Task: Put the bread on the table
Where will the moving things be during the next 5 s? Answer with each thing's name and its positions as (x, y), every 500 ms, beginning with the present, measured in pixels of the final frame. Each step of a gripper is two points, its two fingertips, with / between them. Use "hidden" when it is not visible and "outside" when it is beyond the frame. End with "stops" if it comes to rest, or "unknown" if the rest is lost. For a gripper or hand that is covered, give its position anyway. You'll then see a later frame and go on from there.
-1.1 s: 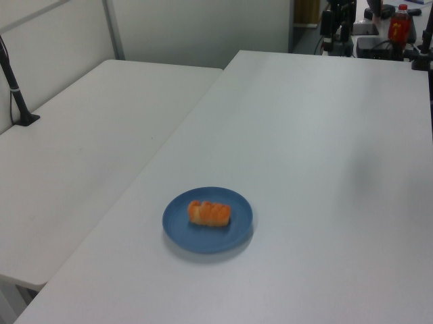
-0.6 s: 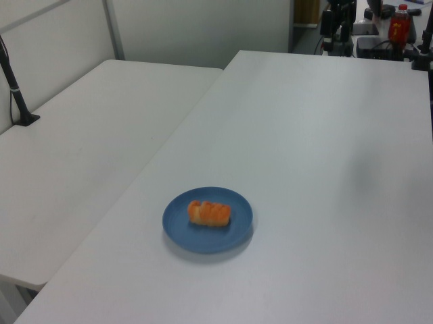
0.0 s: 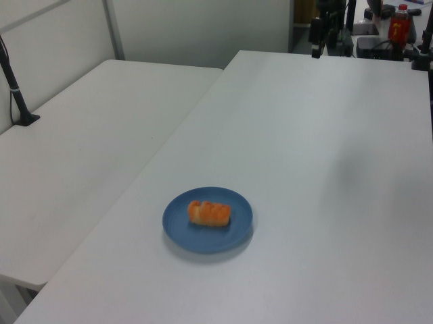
golden bread roll: (209, 213) (209, 213) (209, 213) (209, 213) (209, 213) (209, 213) (209, 213) (207, 212) (204, 190) (221, 130) (259, 69)
gripper: (331, 49)/(316, 58) (286, 84)/(274, 94) (250, 127)/(236, 138) (226, 163)/(210, 177) (218, 186)/(202, 203) (218, 194)/(203, 212) (220, 207)/(206, 226) (213, 216)/(209, 222) (205, 197)/(203, 200) (225, 132)/(223, 134) (263, 74)/(262, 75)

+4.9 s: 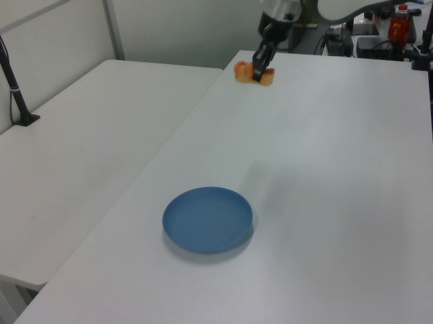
golden bread roll: (254, 74) (290, 47) (329, 45) (357, 56) (358, 71) (353, 84) (353, 85) stops
gripper: (257, 79)/(256, 81) (295, 50)/(293, 52) (332, 43)/(331, 44) (364, 60)/(363, 61) (362, 73)/(362, 75) (357, 85)/(357, 87) (356, 82)/(357, 88) (357, 76)/(358, 88) (357, 76)/(358, 88) (356, 67)/(353, 79) (360, 40)/(354, 49)

